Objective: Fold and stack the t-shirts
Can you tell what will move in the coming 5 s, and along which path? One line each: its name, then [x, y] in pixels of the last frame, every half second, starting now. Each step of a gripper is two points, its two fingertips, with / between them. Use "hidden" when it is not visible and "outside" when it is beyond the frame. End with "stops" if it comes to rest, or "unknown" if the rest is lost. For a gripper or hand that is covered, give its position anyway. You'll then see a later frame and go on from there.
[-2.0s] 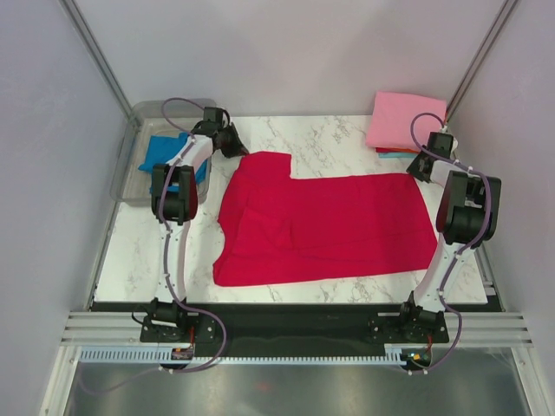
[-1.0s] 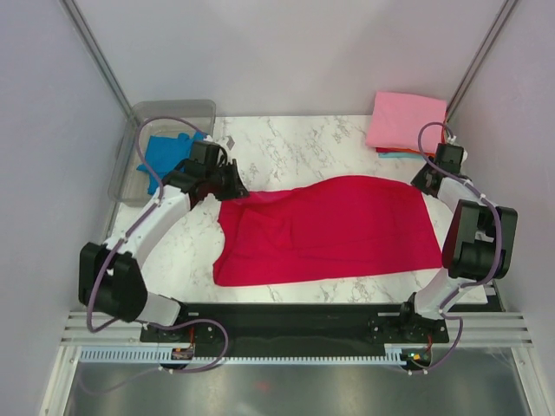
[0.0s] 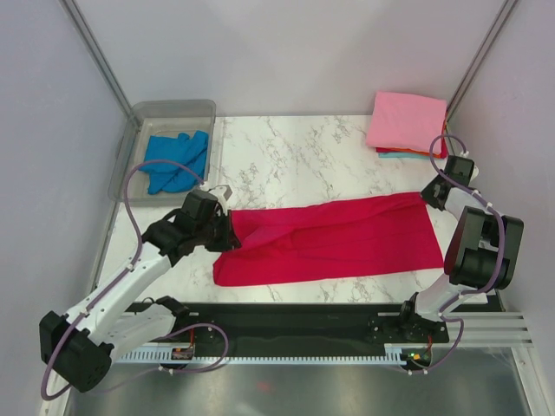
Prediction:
red t-shirt: [331, 242] [331, 244] [331, 244] [331, 244] [331, 244] [331, 244] [331, 244] [330, 245] [330, 245] [338, 232] [321, 196]
robot's left gripper: [239, 244]/[239, 244] [231, 253]/[233, 253] [227, 257]/[239, 257] [235, 244]/[247, 245] [238, 243]/[249, 245] [239, 242]/[249, 243] [239, 242]/[249, 243] [238, 243]/[249, 245] [238, 246]/[249, 246] [255, 227]/[267, 226] [259, 149]/[281, 144]
robot's right gripper: [425, 198]/[425, 198] [422, 208]/[430, 216] [432, 193]/[444, 206] [407, 207]/[419, 218] [398, 209]/[410, 220] [398, 213]/[402, 217] [401, 215]/[401, 215] [400, 236]/[404, 240] [401, 215]/[418, 229] [390, 213]/[408, 225] [383, 215]/[402, 226]

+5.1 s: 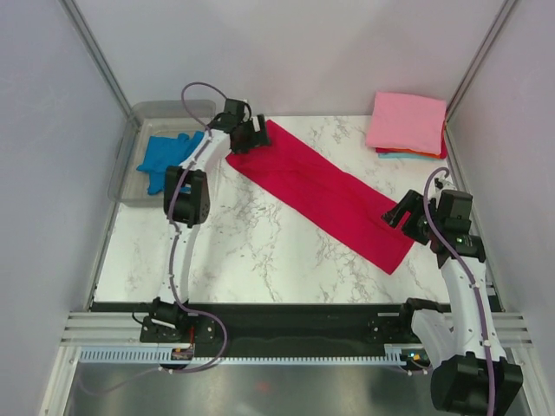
red t-shirt: [318, 191] [318, 191] [312, 190] [289, 218] [289, 218] [289, 218] [288, 220] [288, 222] [288, 222] [282, 224] [279, 210]
robot's left gripper: [252, 150]/[274, 144] [246, 116]/[271, 112] [226, 196]/[251, 194] [217, 207]/[242, 205] [223, 253]/[246, 252] [233, 288]/[258, 285] [235, 300]/[260, 297] [250, 308]/[266, 306] [265, 305]/[265, 305] [262, 296]/[262, 296] [254, 262]/[254, 262]
robot's right gripper: [382, 216]/[401, 226] [358, 238]/[378, 247] [328, 237]/[347, 245] [243, 287]/[264, 287] [290, 259]/[317, 260] [341, 279]/[359, 283] [338, 288]/[339, 288] [332, 298]/[332, 298] [335, 299]/[335, 299] [327, 304]/[327, 304] [316, 252]/[316, 252]

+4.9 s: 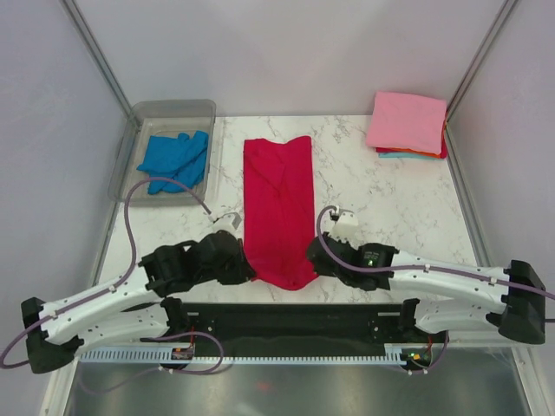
red t-shirt: [278, 212] [281, 198] [280, 195] [280, 194] [280, 194] [280, 194] [280, 194] [280, 194] [280, 194] [281, 196] [284, 206]
robot's left gripper: [254, 272]/[254, 272] [251, 214]/[251, 214] [248, 195]/[248, 195] [244, 184]/[252, 181] [238, 162]/[261, 152] [229, 230]/[250, 222] [234, 247]/[250, 240] [237, 250]/[251, 243] [242, 247]/[253, 241] [246, 246]/[246, 246] [242, 247]/[242, 247]
robot's right gripper: [315, 260]/[315, 260] [317, 210]/[317, 210] [313, 195]/[313, 195] [309, 184]/[317, 186] [328, 172]/[346, 177] [316, 239]/[333, 244] [315, 244]/[323, 246] [316, 242]/[322, 244] [317, 243]/[317, 243] [322, 243]/[322, 243] [331, 250]/[331, 250]

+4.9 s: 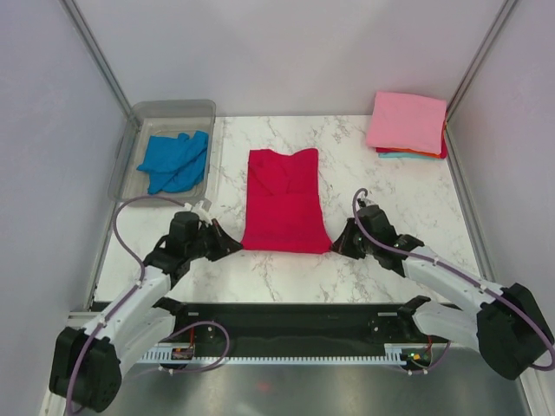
red t-shirt: [284, 204] [281, 223] [281, 209] [279, 201] [279, 181] [279, 173] [280, 176] stops
robot's left gripper: [242, 246]/[242, 246] [244, 263]/[244, 263] [242, 228]/[242, 228] [243, 180]/[243, 180] [254, 145]/[254, 145] [268, 137]/[271, 133] [266, 142]/[281, 127] [227, 198]/[248, 191] [219, 221]/[240, 217] [214, 225]/[236, 225] [214, 227]/[236, 226]
robot's right gripper: [331, 248]/[331, 248] [322, 273]/[322, 273] [313, 227]/[313, 227] [321, 197]/[321, 197] [325, 173]/[325, 173] [326, 171]/[326, 171] [321, 163]/[338, 171] [277, 179]/[289, 184] [300, 198]/[315, 203] [317, 172]/[337, 181] [308, 169]/[324, 179]

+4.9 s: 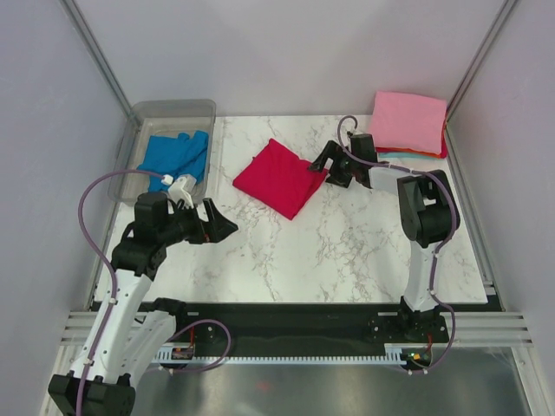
red t-shirt: [280, 179] [280, 178] [306, 174] [354, 135] [389, 111] [402, 114] [411, 117] stops
robot's right gripper: [309, 170]/[326, 181] [315, 181]/[315, 181] [344, 160]/[344, 160] [378, 115]/[378, 115] [414, 79]/[414, 79] [426, 97]/[426, 97] [444, 103]/[445, 103] [438, 109]/[459, 117] [504, 78]/[524, 100] [357, 151]/[380, 162] [299, 257]/[325, 256]

